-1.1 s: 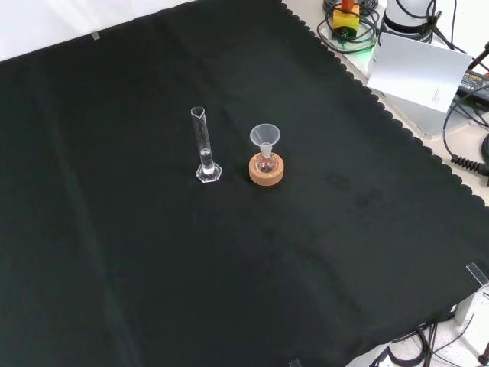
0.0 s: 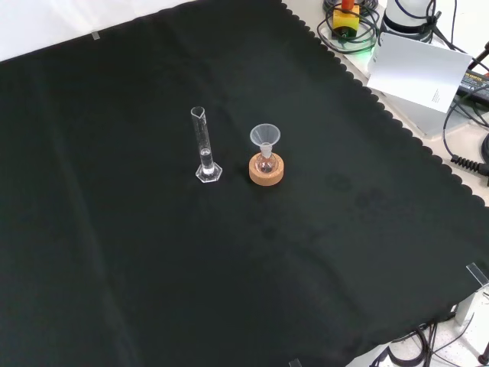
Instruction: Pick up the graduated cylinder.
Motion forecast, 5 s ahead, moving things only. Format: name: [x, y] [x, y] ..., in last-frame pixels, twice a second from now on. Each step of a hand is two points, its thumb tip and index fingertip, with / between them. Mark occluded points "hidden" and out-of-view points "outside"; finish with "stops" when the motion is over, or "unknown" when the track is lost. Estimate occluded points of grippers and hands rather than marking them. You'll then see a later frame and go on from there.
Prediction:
white five-fingered robot hand: outside outside outside outside [209, 37]/[161, 33] [212, 59]/[165, 57] [207, 49]/[158, 41] [213, 71]/[166, 66] [220, 93]/[174, 92] [224, 110]/[179, 112] [223, 120]/[177, 123]

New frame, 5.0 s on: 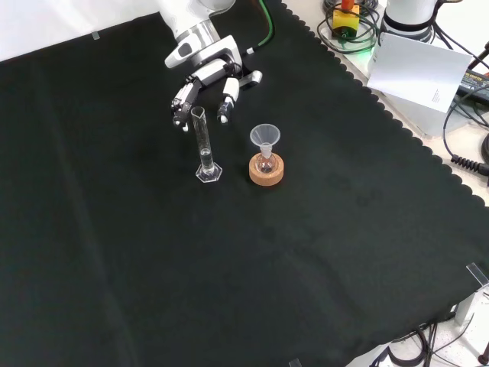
white five-fingered robot hand: [223, 120]/[177, 123] [224, 128]/[176, 130] [224, 133]/[176, 133] [224, 136]/[176, 136] [225, 140]/[177, 139] [224, 141]/[178, 141] [224, 143]/[180, 143] [224, 146]/[183, 146] [220, 147]/[187, 148] [217, 145]/[188, 147] [215, 138]/[189, 139]

